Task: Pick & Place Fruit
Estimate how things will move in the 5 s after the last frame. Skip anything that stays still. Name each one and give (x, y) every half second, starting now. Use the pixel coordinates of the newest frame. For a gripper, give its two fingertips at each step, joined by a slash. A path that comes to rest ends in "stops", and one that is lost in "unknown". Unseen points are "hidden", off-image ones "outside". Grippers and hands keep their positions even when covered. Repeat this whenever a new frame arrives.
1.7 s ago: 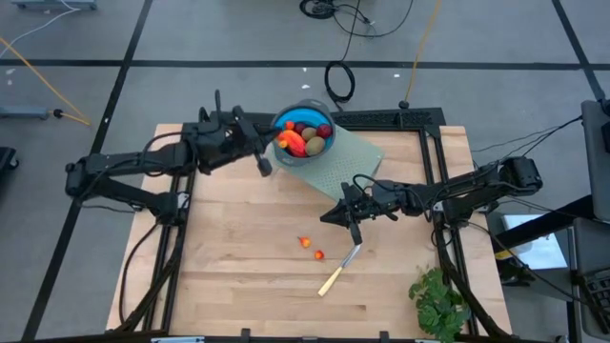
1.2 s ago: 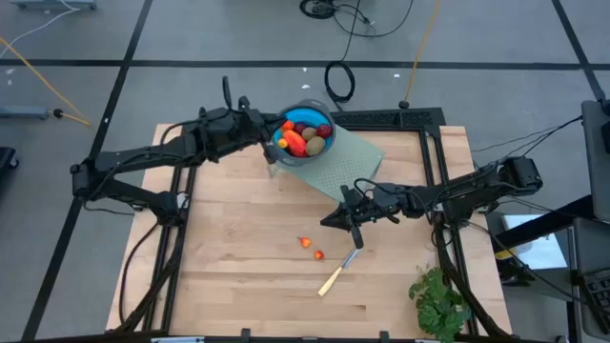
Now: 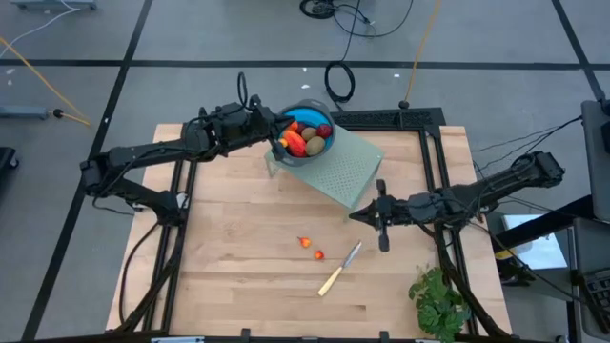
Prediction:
red cherry: (293, 125) (294, 124) (296, 123) (301, 121) hidden hidden hidden (310, 119) stops
robot's left gripper: (295, 118)/(295, 118) (297, 121)/(297, 121) (300, 116)/(300, 116) (302, 110)/(302, 110) (298, 110)/(298, 110) (298, 110)/(298, 110) (307, 106)/(307, 106) (314, 111)/(314, 111) stops

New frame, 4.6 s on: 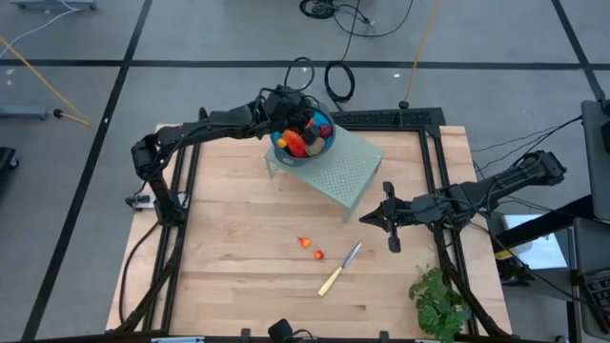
robot's left gripper: (313, 113)/(313, 113) (313, 112)/(314, 113) (311, 110)/(314, 114) (303, 115)/(306, 120) (296, 156)/(299, 160) (293, 179)/(296, 183) (293, 190)/(297, 193) (307, 204)/(312, 205) (318, 229)/(322, 228) (310, 246)/(315, 244) (300, 249)/(312, 244)
robot's right gripper: (360, 220)/(360, 220) (360, 220)/(360, 220) (360, 220)/(360, 220) (360, 220)/(360, 220) (360, 220)/(360, 220) (371, 219)/(371, 219) (386, 225)/(386, 225) (405, 231)/(405, 231) (417, 236)/(417, 236) (419, 239)/(419, 239) (421, 241)/(421, 241)

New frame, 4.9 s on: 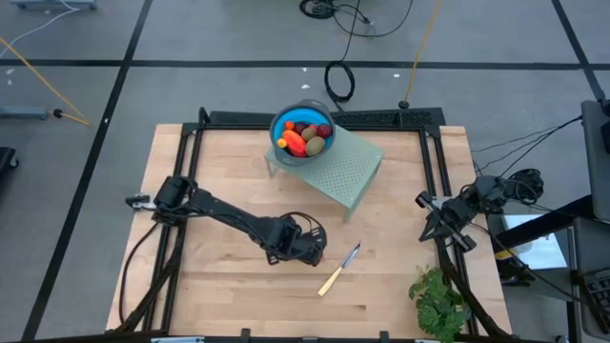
orange-yellow cherry: hidden hidden hidden hidden hidden hidden hidden hidden (287, 228) (288, 210) (293, 201)
robot's left gripper: (301, 250)/(311, 246) (299, 248)/(314, 240) (299, 247)/(314, 238) (299, 248)/(312, 240) (298, 246)/(307, 241) (299, 245)/(306, 242) (301, 241)/(308, 238) (292, 232)/(299, 229) (287, 228)/(294, 225) (290, 209)/(297, 210) (293, 199)/(300, 205)

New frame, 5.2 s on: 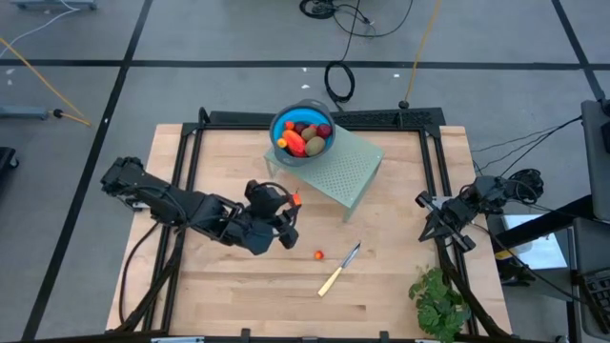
orange-yellow cherry: (295, 199) (298, 198) (306, 206) (313, 214) (309, 214) (305, 216) (300, 218) (299, 180) (296, 147) (307, 122) (302, 114)
robot's left gripper: (295, 197)/(301, 204) (299, 197)/(305, 204) (308, 206)/(314, 213) (316, 213)/(319, 220) (313, 214)/(314, 221) (305, 220)/(302, 230) (305, 217)/(302, 226) (299, 179)/(301, 182) (295, 144)/(302, 148) (307, 115)/(314, 120) (302, 112)/(308, 116)

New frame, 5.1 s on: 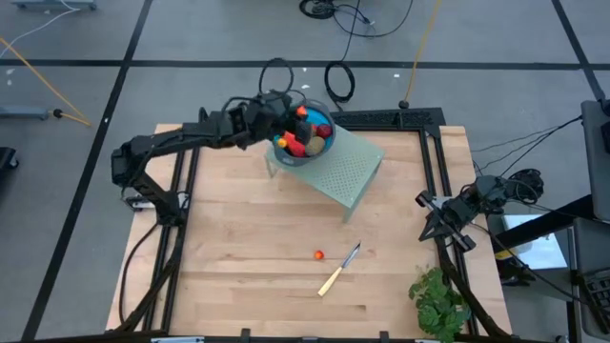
robot's left gripper: (300, 111)/(307, 115) (299, 110)/(305, 113) (305, 122)/(311, 124) (300, 126)/(307, 127) (302, 126)/(309, 128) (300, 124)/(311, 128) (312, 128)/(319, 131) (324, 166)/(328, 169) (323, 205)/(326, 208) (327, 231)/(330, 236) (331, 251)/(335, 255)

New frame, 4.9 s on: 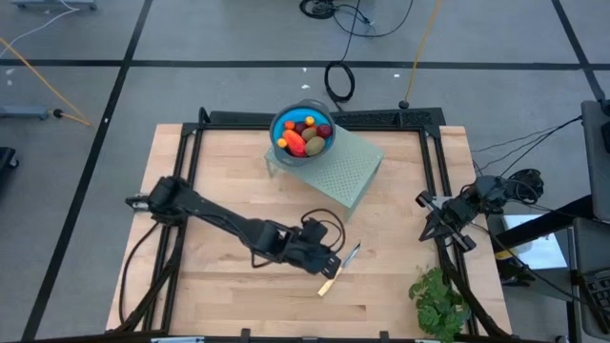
robot's left gripper: (331, 249)/(335, 253) (326, 252)/(330, 255) (319, 257)/(323, 260) (320, 259)/(324, 262) (320, 258)/(325, 262) (318, 253)/(328, 261) (319, 242)/(330, 254) (315, 245)/(325, 258) (317, 244)/(326, 258) (315, 246)/(324, 260) (317, 249)/(322, 256)
robot's right gripper: (421, 240)/(421, 240) (419, 241)/(419, 241) (419, 242)/(419, 242) (419, 241)/(419, 241) (406, 224)/(406, 224) (397, 229)/(397, 229) stops

